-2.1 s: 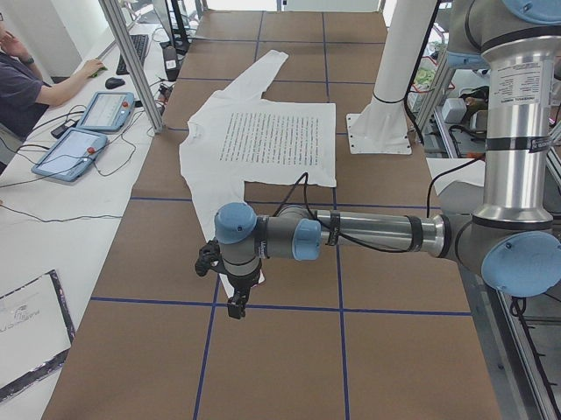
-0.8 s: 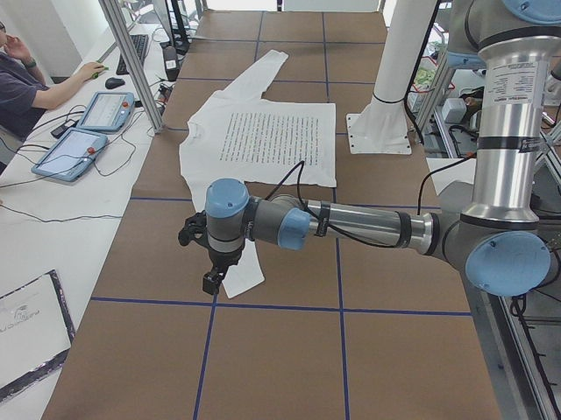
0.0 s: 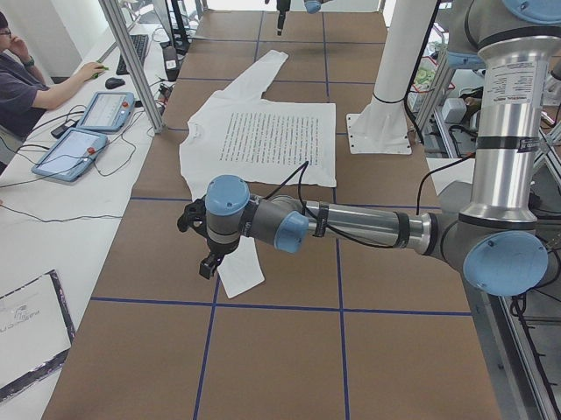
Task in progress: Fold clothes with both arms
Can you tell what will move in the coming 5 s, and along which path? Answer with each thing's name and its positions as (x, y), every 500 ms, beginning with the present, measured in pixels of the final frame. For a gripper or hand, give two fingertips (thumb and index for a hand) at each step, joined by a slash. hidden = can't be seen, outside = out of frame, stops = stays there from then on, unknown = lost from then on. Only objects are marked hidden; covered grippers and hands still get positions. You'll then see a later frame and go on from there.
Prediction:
robot's right gripper: (280, 36)/(282, 30) (279, 52)/(281, 45) (281, 55)/(283, 49) (283, 56)/(284, 51) (283, 56)/(284, 52) (282, 55)/(282, 55) (278, 48)/(278, 48) (271, 38)/(271, 38) (254, 33)/(254, 33) (245, 29)/(245, 30) (248, 65)/(248, 65)

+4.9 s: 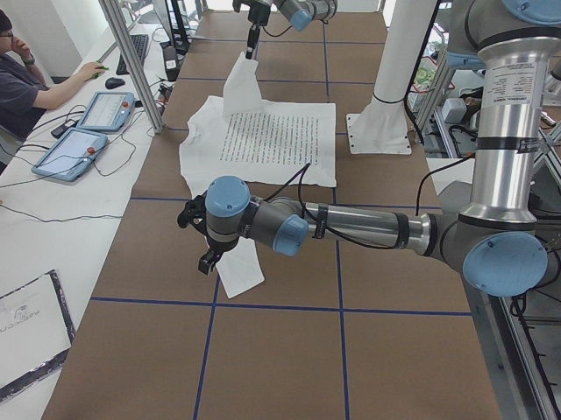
robot's left gripper: (211, 268)/(230, 243) (210, 268)/(230, 243) (210, 270)/(229, 244) (211, 270)/(229, 245) (210, 271)/(229, 245) (211, 271)/(229, 246) (210, 273)/(229, 247) (210, 273)/(229, 248) (211, 274)/(229, 248) (210, 280)/(229, 254) (209, 283)/(228, 257)
robot's right gripper: (247, 59)/(247, 59) (237, 110)/(237, 110) (245, 135)/(245, 135) (258, 140)/(258, 140) (270, 143)/(270, 143) (272, 147)/(272, 146) (275, 153)/(272, 145) (267, 153)/(266, 142) (263, 155)/(263, 144) (263, 155)/(263, 150) (263, 153)/(263, 153)

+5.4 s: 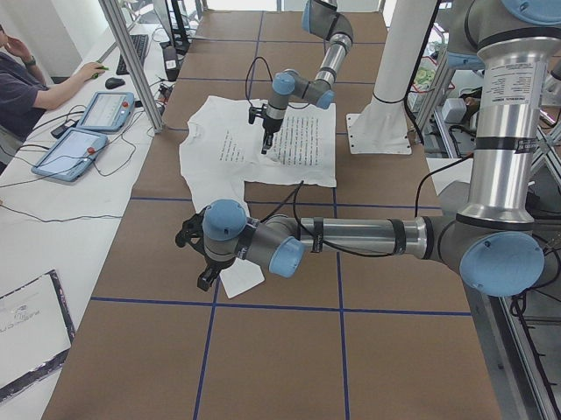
human hand on the left: (5, 45)/(3, 35) (6, 44)/(3, 34) (6, 43)/(3, 32) (6, 43)/(2, 32) (5, 44)/(2, 33) (4, 45)/(2, 35) (4, 47)/(2, 38) (4, 50)/(1, 43) stops
robot's left gripper: (209, 283)/(228, 257) (209, 283)/(228, 257) (209, 282)/(227, 256) (209, 282)/(227, 257) (208, 282)/(227, 257) (209, 283)/(228, 257) (209, 283)/(228, 257) (205, 292)/(222, 265) (212, 301)/(222, 274) (231, 292)/(232, 265) (238, 288)/(235, 265)
robot's right gripper: (264, 154)/(264, 154) (264, 154)/(264, 154) (263, 157)/(265, 151) (262, 163)/(267, 154) (263, 166)/(268, 156) (261, 169)/(266, 159) (257, 170)/(261, 162) (257, 166)/(262, 158) (256, 144)/(262, 133) (251, 114)/(256, 103) (252, 96)/(255, 85)

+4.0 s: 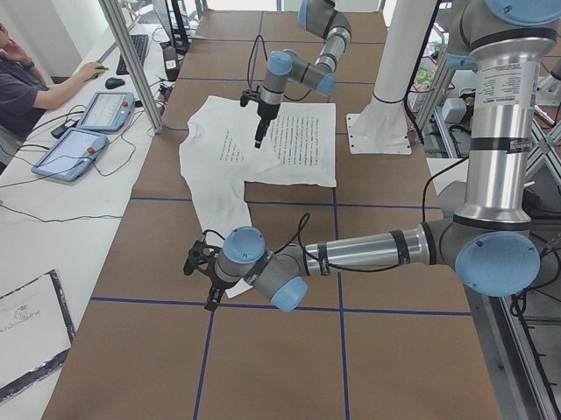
human hand on the left: (4, 52)/(1, 47) (4, 52)/(1, 47) (4, 52)/(1, 47) (4, 52)/(2, 46) (4, 50)/(2, 43) (4, 48)/(2, 41) (4, 46)/(2, 38) stops
robot's left gripper: (210, 302)/(221, 274) (230, 293)/(232, 266) (238, 288)/(235, 264) (239, 295)/(235, 274) (238, 295)/(235, 278) (238, 297)/(235, 280) (238, 297)/(235, 281) (240, 298)/(236, 282) (240, 296)/(237, 284) (238, 289)/(237, 286) (237, 283)/(237, 283)
robot's right gripper: (257, 147)/(262, 136) (251, 117)/(256, 105) (252, 97)/(255, 86) stops

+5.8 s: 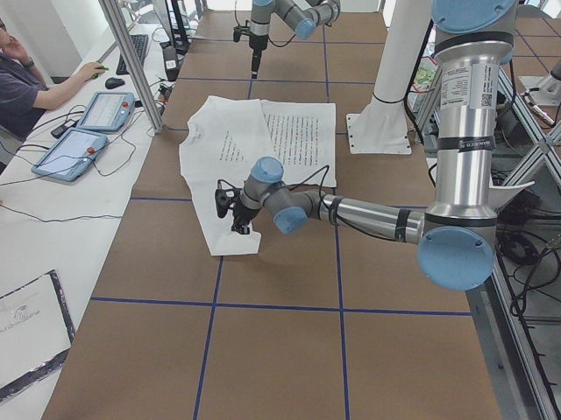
white long-sleeved shirt with text: (249, 159) (250, 153) (252, 147) (253, 143) (254, 139) (254, 138) (255, 139) stops
robot's left gripper: (234, 227)/(233, 226) (225, 159)/(225, 158) (225, 114)/(225, 114) (231, 73)/(231, 73) (234, 61)/(234, 61) (235, 65)/(235, 65) (237, 72)/(237, 71) (246, 81)/(246, 81) (255, 91)/(255, 91) (261, 97)/(261, 97) (264, 93)/(262, 89)
robot's right gripper: (255, 78)/(257, 68) (260, 65)/(261, 55) (271, 59)/(271, 49) (273, 59)/(273, 49) stops

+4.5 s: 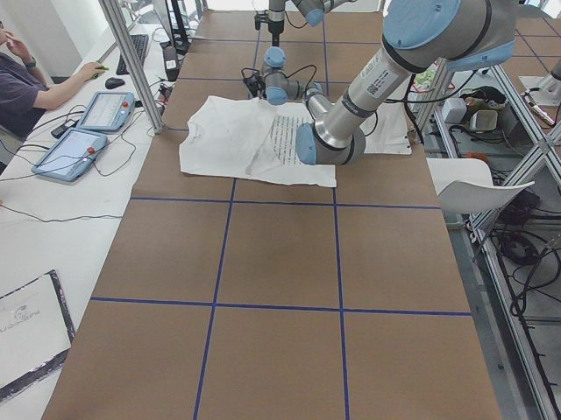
robot's left gripper: (262, 97)/(261, 97) (264, 93)/(261, 88) (268, 103)/(261, 86) (274, 118)/(271, 100) (282, 127)/(282, 108) (286, 146)/(286, 127) stops
robot's right gripper: (276, 59)/(276, 49) (275, 59)/(275, 49) (274, 60)/(275, 50) (282, 74)/(284, 65) (295, 84)/(297, 75) (305, 91)/(306, 82) (326, 103)/(326, 94) (333, 108)/(333, 99) (330, 108)/(331, 100) (330, 108)/(331, 102) (331, 107)/(331, 104)

